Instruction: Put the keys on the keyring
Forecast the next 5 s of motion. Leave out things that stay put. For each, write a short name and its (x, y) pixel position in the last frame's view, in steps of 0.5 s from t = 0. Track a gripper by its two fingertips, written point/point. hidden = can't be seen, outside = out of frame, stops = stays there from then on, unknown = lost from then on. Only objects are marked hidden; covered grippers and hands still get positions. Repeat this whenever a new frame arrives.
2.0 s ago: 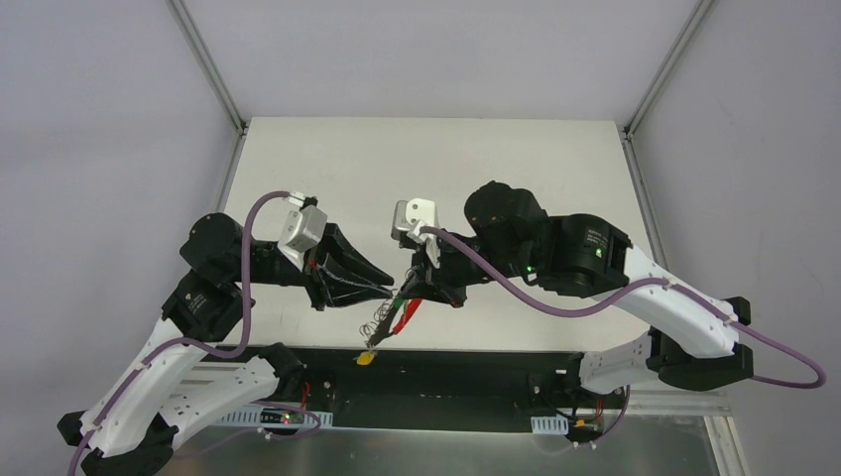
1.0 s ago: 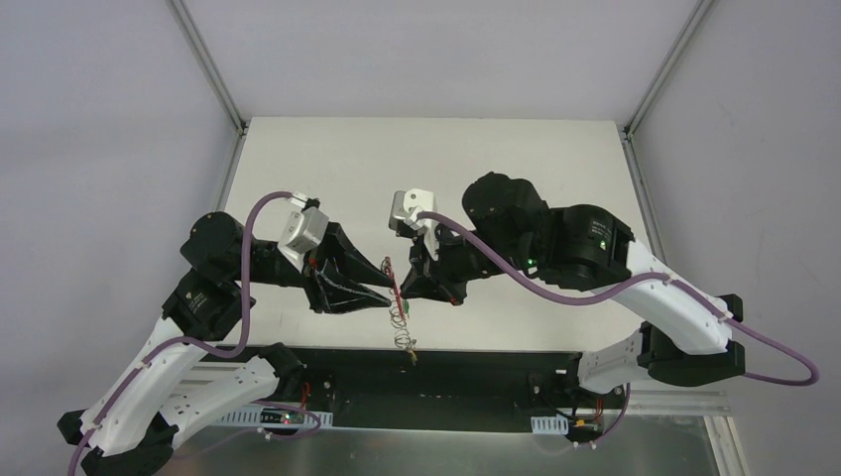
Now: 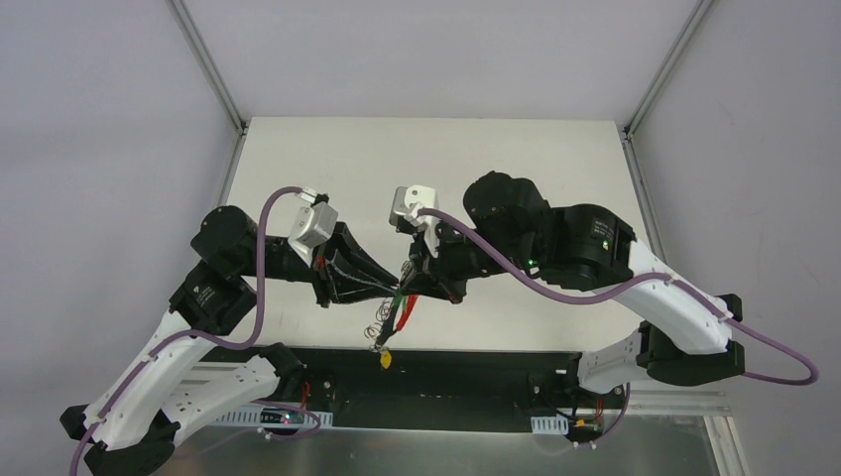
metal keyring holder with red handle: (396, 306) (397, 304) (398, 302) (397, 297) (396, 291) (394, 286) (392, 284) (392, 285) (393, 283) (387, 285) (398, 300)
key with green tag: (397, 304) (400, 301) (403, 298) (402, 295) (399, 291) (398, 288) (395, 287) (394, 287) (395, 289) (397, 295) (404, 313)
key with yellow tag: (384, 356) (382, 355) (381, 353) (382, 350) (384, 346) (386, 344) (378, 334) (373, 337) (381, 337) (391, 343) (393, 351)
robot's left gripper: (400, 283)/(399, 290) (402, 286)/(402, 287) (404, 281)/(404, 282) (403, 269)/(403, 270) (401, 265)/(401, 266) (398, 265)/(398, 267) (396, 263)/(396, 265) (396, 261)/(395, 263) (397, 262)/(397, 263) (395, 264)/(395, 265) (388, 270)/(387, 280)
robot's right gripper: (402, 286)/(402, 285) (402, 288)/(402, 287) (405, 286)/(405, 285) (411, 285)/(414, 271) (407, 273)/(407, 272) (403, 279)/(403, 279) (400, 288)/(402, 277) (403, 278)/(405, 266) (398, 276)/(400, 264) (393, 274)/(393, 274) (402, 285)/(402, 284)

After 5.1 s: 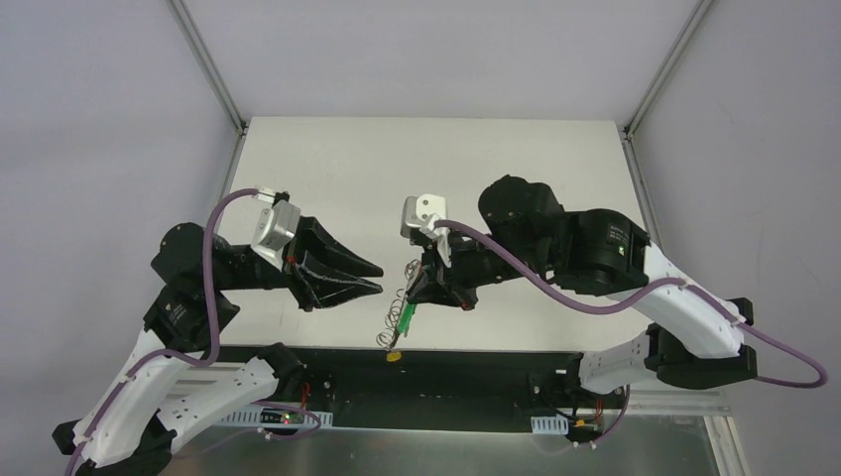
metal keyring holder with red handle: (402, 305) (400, 325) (390, 327) (394, 330) (395, 331) (394, 327) (393, 324) (394, 323) (396, 322) (393, 319) (389, 319)
key with green tag: (406, 318) (408, 341) (397, 335) (401, 338) (404, 340) (402, 336) (399, 332) (400, 332) (404, 332) (400, 327) (394, 326)
key with yellow tag: (393, 354) (399, 388) (379, 380) (393, 382) (398, 382) (392, 375) (388, 369) (390, 370) (390, 370) (385, 364) (377, 365)
robot's left gripper: (385, 271)/(384, 283) (399, 292)/(397, 299) (394, 307)/(391, 313) (397, 307)/(394, 314) (395, 300)/(393, 308) (399, 298)/(397, 305) (397, 302)/(395, 308) (397, 300)/(395, 309) (396, 291)/(395, 301) (395, 296)/(394, 305) (393, 298)/(392, 306)
robot's right gripper: (408, 296)/(408, 295) (409, 321)/(409, 320) (402, 316)/(402, 315) (404, 315)/(404, 315) (405, 321)/(405, 321) (402, 319)/(402, 318) (401, 311)/(401, 310) (405, 312)/(405, 312) (406, 314)/(406, 313) (403, 305)/(403, 305) (398, 305)/(398, 305)

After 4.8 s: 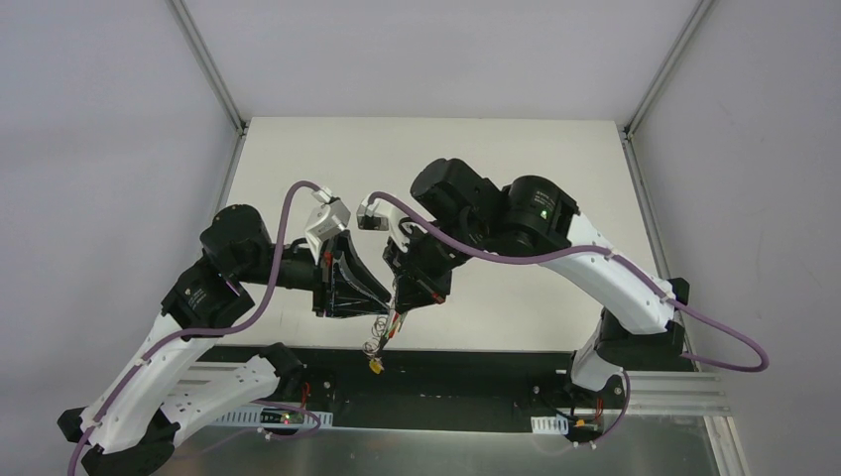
metal keyring holder with red handle: (389, 320) (389, 318) (388, 321) (389, 317) (388, 307) (390, 295) (394, 285) (399, 281) (399, 285) (396, 289) (393, 290)
key with green tag: (394, 326) (393, 326) (393, 329) (398, 319) (392, 309) (390, 299) (394, 288) (398, 283) (396, 289) (396, 295) (395, 297)
key with yellow tag: (376, 364) (378, 367) (381, 369) (387, 370) (377, 360) (367, 348) (378, 339) (390, 338) (379, 344) stops
robot's left gripper: (393, 297)/(392, 306) (393, 300)/(392, 307) (394, 303)/(393, 305) (396, 300)/(396, 301) (387, 292)/(386, 293) (388, 282)/(388, 283) (389, 268)/(389, 269) (397, 261)/(396, 262) (396, 267)/(396, 268) (393, 272)/(393, 273) (392, 274)/(392, 275)
robot's right gripper: (398, 306)/(399, 306) (396, 305)/(397, 304) (397, 307)/(397, 307) (398, 307)/(399, 305) (413, 301)/(417, 283) (407, 300)/(407, 287) (424, 301)/(429, 269) (425, 302)/(434, 261) (418, 288)/(429, 247) (402, 295)/(406, 257) (399, 295)/(399, 284)

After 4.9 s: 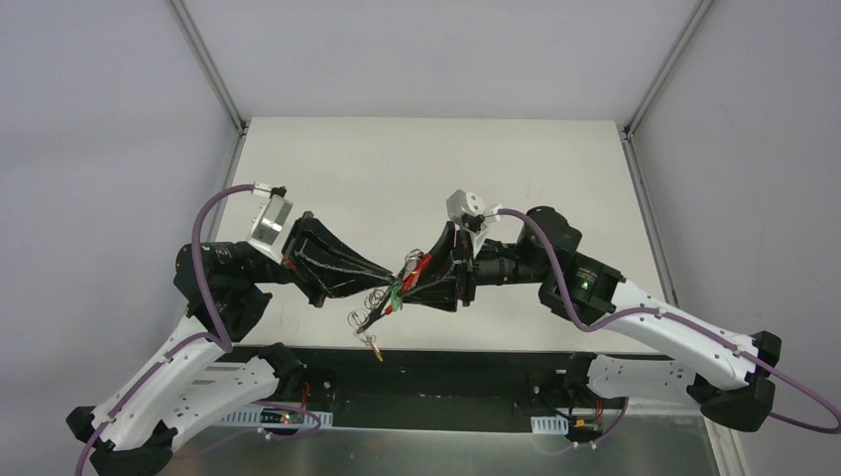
metal keyring holder with red handle: (392, 291) (400, 290) (405, 287) (409, 284) (413, 286) (419, 281) (428, 258) (437, 254) (436, 260) stops
key with green tag: (396, 297) (393, 293) (397, 290) (401, 286) (401, 296) (403, 296) (411, 266) hidden (431, 233) (424, 234) (423, 234)
key with yellow tag: (374, 348) (365, 333) (365, 321) (370, 313) (380, 321) (393, 320) (408, 293) (423, 293) (420, 297) stops
robot's left gripper: (393, 273)/(392, 275) (393, 271)/(393, 272) (398, 255)/(398, 259) (399, 236)/(401, 252) (397, 223)/(404, 245) (385, 214)/(400, 236) (363, 211)/(395, 235) (352, 222)/(386, 244) (348, 231)/(382, 254) (341, 237)/(377, 257) (321, 240)/(359, 260)
robot's right gripper: (399, 297)/(399, 282) (410, 301)/(409, 295) (418, 307)/(418, 302) (423, 305)/(423, 301) (428, 306)/(428, 302) (428, 297)/(428, 293) (435, 262)/(438, 261) (444, 264)/(447, 264) (445, 253)/(455, 257) (451, 233)/(484, 242) (460, 208)/(495, 211)

